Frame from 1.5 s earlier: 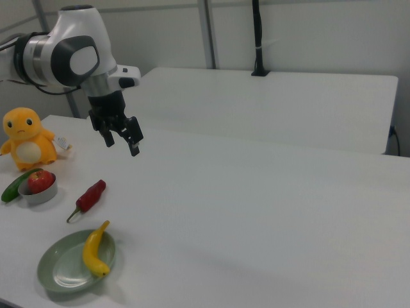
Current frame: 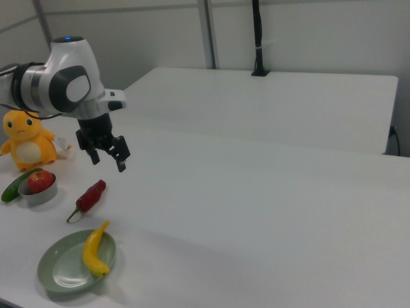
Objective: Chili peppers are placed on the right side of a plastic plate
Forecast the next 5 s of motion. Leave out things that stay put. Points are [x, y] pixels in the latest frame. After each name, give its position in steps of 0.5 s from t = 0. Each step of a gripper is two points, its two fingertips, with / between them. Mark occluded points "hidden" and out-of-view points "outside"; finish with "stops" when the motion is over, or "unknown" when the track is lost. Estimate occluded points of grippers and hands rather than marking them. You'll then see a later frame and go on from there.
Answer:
red chili pepper: [90, 198] [90, 198] [90, 198] [93, 194] [103, 186] [113, 177] [121, 180] [125, 204] [130, 228] [133, 246] [133, 254]
gripper: [123, 170]/[99, 163] [106, 179]/[84, 172] [103, 191]/[83, 184] [101, 200]/[82, 195] [101, 204]/[92, 202] [108, 194]/[100, 192] [137, 170]/[127, 168] [138, 187]/[127, 187] [142, 227]/[130, 225] [141, 258]/[129, 255] [141, 263]/[129, 261]

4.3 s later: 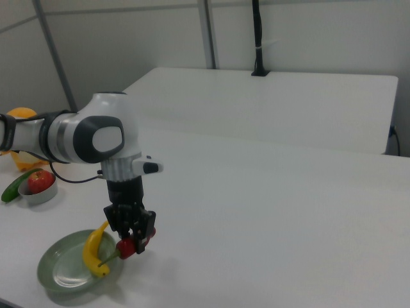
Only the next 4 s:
red chili pepper: [133, 244] [133, 252] [133, 259] [135, 267] stops
gripper: [141, 252]/[129, 249] [141, 262]/[129, 259] [142, 267]/[128, 264] [149, 265]/[120, 260] [162, 209]/[134, 205] [157, 168]/[131, 163] [135, 165]/[110, 159] [130, 166]/[105, 160] [130, 163]/[106, 157]

